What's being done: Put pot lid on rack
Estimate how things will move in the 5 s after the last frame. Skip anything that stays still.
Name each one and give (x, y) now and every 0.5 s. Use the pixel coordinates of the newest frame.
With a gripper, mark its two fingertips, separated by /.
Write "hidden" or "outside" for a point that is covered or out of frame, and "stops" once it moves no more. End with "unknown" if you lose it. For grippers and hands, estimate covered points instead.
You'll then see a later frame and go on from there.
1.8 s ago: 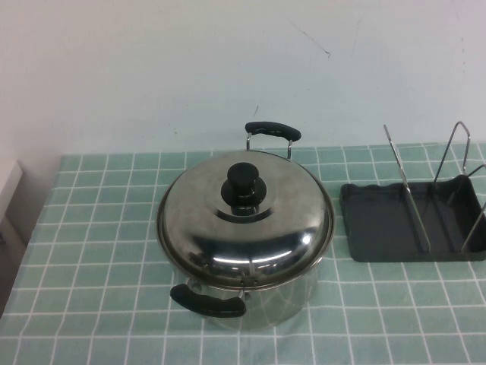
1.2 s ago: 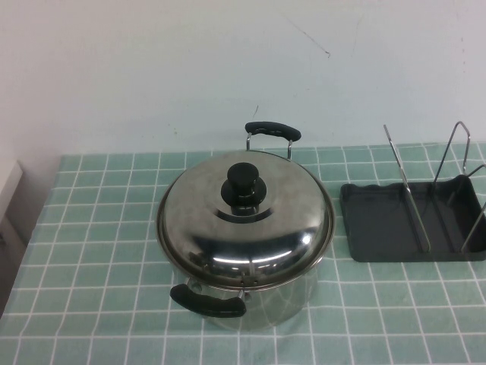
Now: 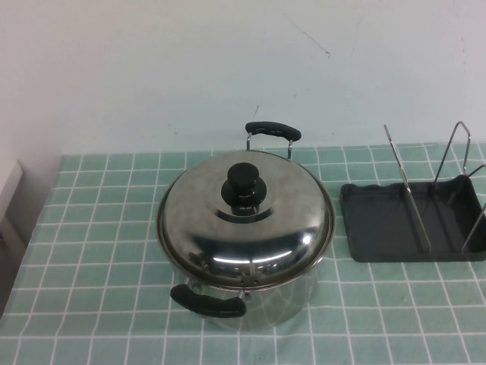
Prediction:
steel pot lid with black knob: (245, 216) (245, 216) (245, 216) (245, 216) (245, 216) (245, 216) (254, 206) (295, 157) (394, 133) (465, 143) (478, 145)
robot's left gripper: outside outside outside (72, 144)/(73, 144) (178, 137)/(209, 163) (238, 154)/(273, 177) (245, 161)/(265, 173) (251, 111)/(271, 120) (385, 4)/(417, 13) outside outside

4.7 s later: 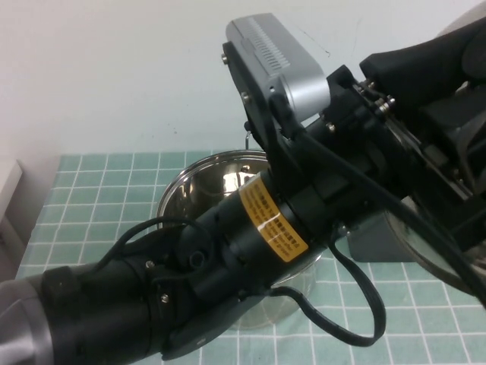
steel pot lid with black knob: (475, 151) (480, 142) (484, 133) (460, 139) (436, 146) (437, 152) (442, 158) stops
robot's left gripper: outside outside (293, 130)/(296, 130) (227, 220)/(227, 220) (234, 242)/(234, 242) (234, 242)/(234, 242) (115, 246)/(115, 246) (83, 277)/(84, 277) outside (51, 308)/(51, 308) (68, 320)/(68, 320)
robot's right gripper: outside outside outside (434, 66)/(434, 67) (412, 111)/(412, 111) (417, 108)/(433, 114) outside outside outside outside outside

